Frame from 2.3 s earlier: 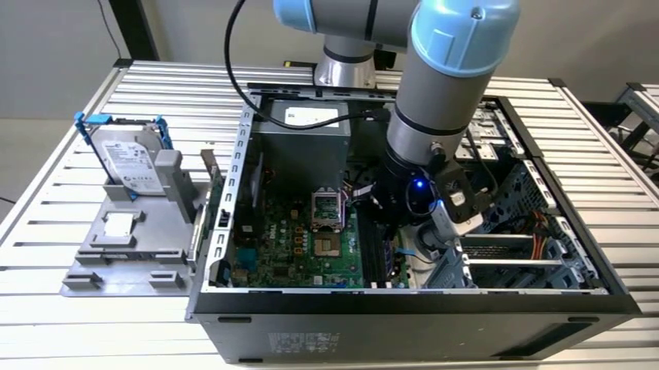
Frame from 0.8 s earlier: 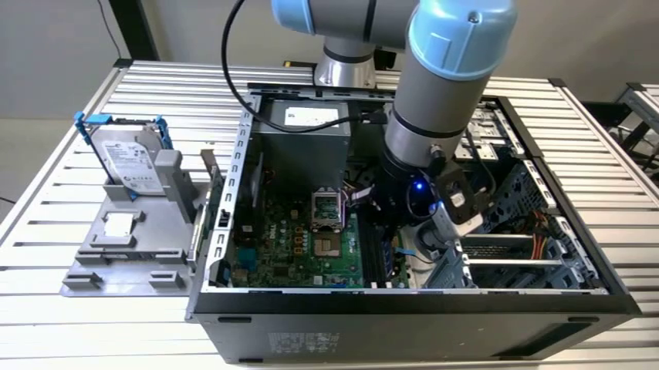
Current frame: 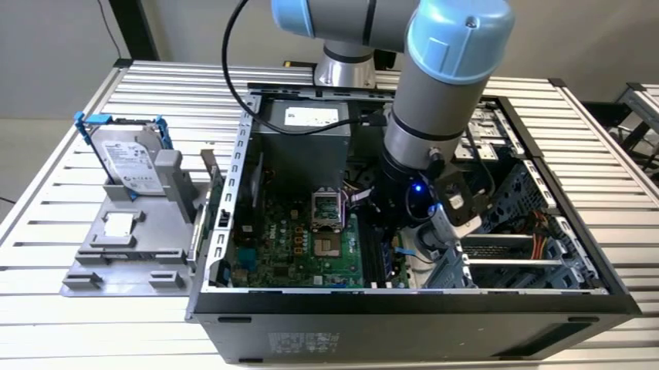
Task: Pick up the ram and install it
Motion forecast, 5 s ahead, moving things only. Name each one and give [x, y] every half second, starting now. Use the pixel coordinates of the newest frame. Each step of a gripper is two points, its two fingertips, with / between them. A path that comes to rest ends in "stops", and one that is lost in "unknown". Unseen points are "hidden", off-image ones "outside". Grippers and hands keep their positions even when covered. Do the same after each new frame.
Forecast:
gripper: [385, 238]/[385, 238] [385, 238]/[385, 238] [415, 233]/[358, 233] [419, 225]/[360, 225] [423, 216]/[363, 216] [402, 219]/[382, 219] [391, 221]/[391, 221] stops

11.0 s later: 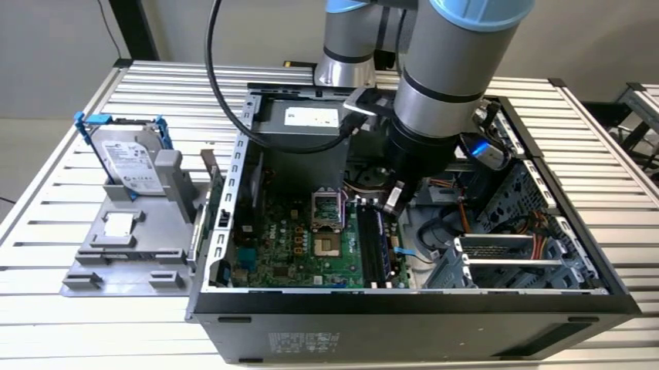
gripper: [391, 217]/[391, 217] [391, 217]/[391, 217] [391, 217]/[391, 217] [390, 219]/[390, 219] [389, 222]/[389, 222] [388, 225]/[388, 225] [387, 226]/[387, 226] [386, 229]/[386, 229] [385, 233]/[385, 233] [384, 234]/[384, 234] [387, 226]/[387, 226]

